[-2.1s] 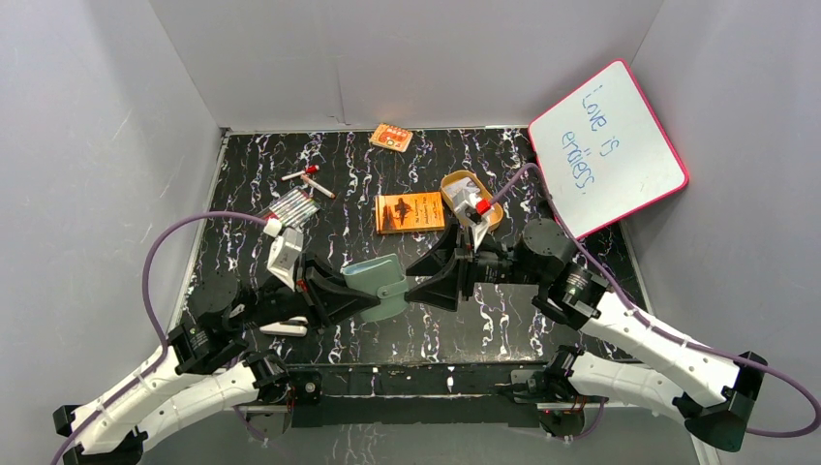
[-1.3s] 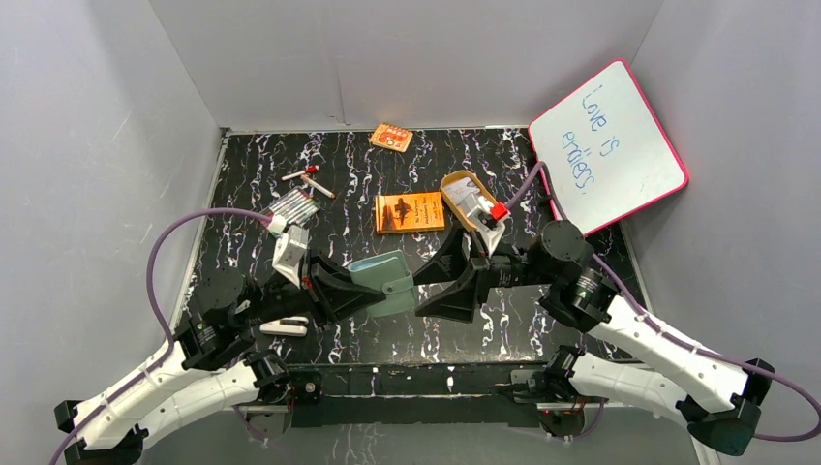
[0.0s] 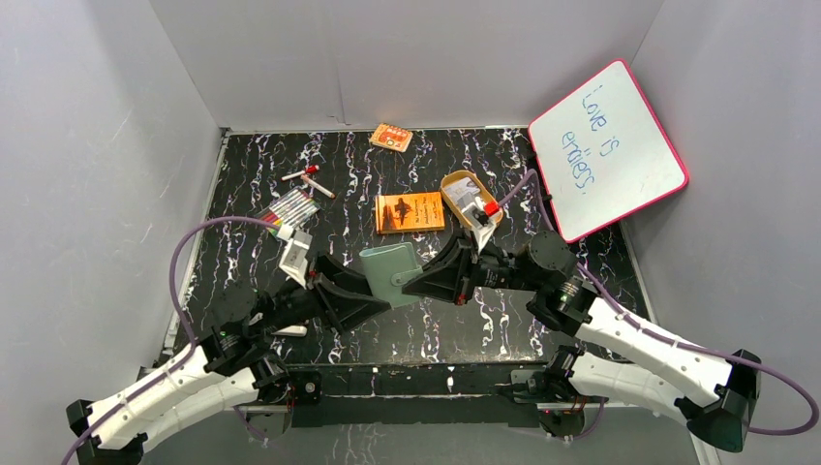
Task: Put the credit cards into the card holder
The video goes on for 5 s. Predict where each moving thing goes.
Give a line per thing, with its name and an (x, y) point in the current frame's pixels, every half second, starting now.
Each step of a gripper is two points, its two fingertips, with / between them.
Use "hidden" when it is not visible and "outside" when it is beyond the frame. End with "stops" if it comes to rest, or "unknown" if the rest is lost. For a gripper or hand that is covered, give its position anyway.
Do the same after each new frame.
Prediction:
green card holder: (393, 275) (390, 267) (375, 267) (391, 277) (407, 284) (410, 286) (405, 289) stops
robot's left gripper: (390, 286)/(391, 301) (391, 290)/(391, 292) (374, 287)/(377, 287) (392, 291)/(395, 290) (410, 299)/(412, 298) (407, 304)/(409, 302) (399, 306)/(402, 305) (397, 306)/(400, 304) (391, 309)/(398, 305) (388, 309)/(399, 303) (381, 306)/(399, 299)
robot's right gripper: (402, 282)/(402, 282) (403, 289)/(404, 276) (447, 269)/(466, 259) (444, 282)/(465, 275) (437, 286)/(456, 280) stops

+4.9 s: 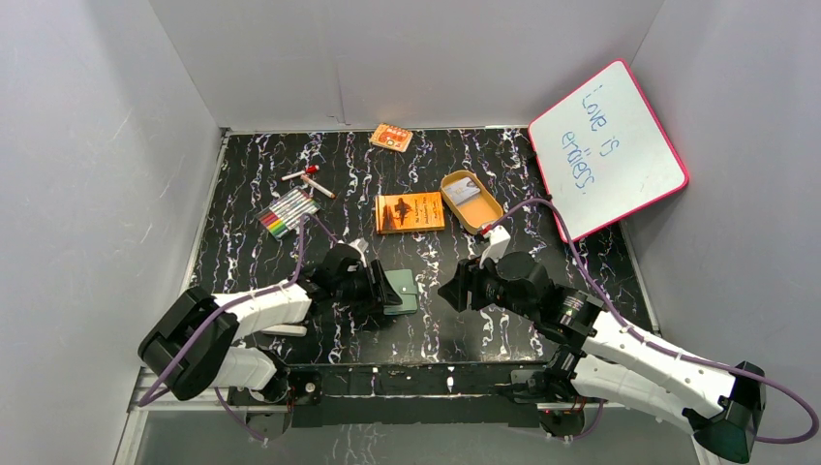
robot's left gripper: (383, 307)/(399, 300) (363, 292)/(386, 285) (383, 296)/(392, 294) (382, 295)/(397, 292) (343, 267)/(375, 256) (322, 252)/(358, 233) (296, 165)/(344, 160) (238, 122)/(293, 120) (285, 150)/(335, 148) (266, 152)/(313, 145) (269, 154)/(315, 148)
robot's right gripper: (439, 289)/(457, 282) (439, 290)/(457, 283) (437, 292)/(454, 285) (439, 294)/(456, 287) (441, 253)/(475, 250) (436, 182)/(475, 182) (450, 110)/(498, 100) (498, 105)/(556, 98) (483, 143)/(533, 129) (495, 160)/(543, 147) (495, 134)/(545, 131)

